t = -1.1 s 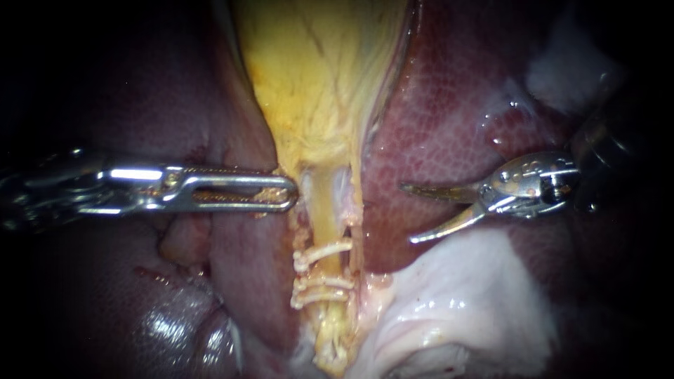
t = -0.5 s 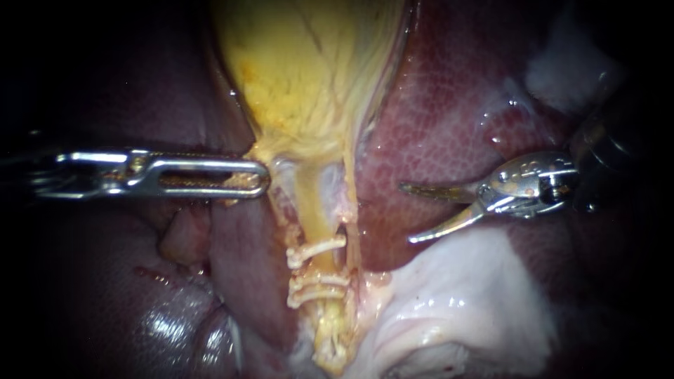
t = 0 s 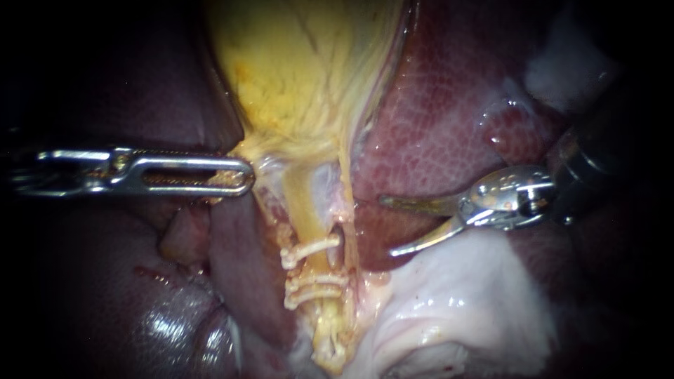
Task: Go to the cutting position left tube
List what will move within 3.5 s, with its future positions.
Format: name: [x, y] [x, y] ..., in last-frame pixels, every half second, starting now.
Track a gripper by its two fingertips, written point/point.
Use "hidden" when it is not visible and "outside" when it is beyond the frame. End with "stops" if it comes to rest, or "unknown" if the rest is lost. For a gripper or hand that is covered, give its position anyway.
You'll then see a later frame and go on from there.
right gripper: [378, 200]/[390, 254] [335, 236]/[340, 285] [329, 250]/[330, 295] [323, 250]/[315, 290] [314, 255]/[302, 296] [300, 260]/[289, 298] [288, 262]/[274, 297] [280, 263]/[266, 296]

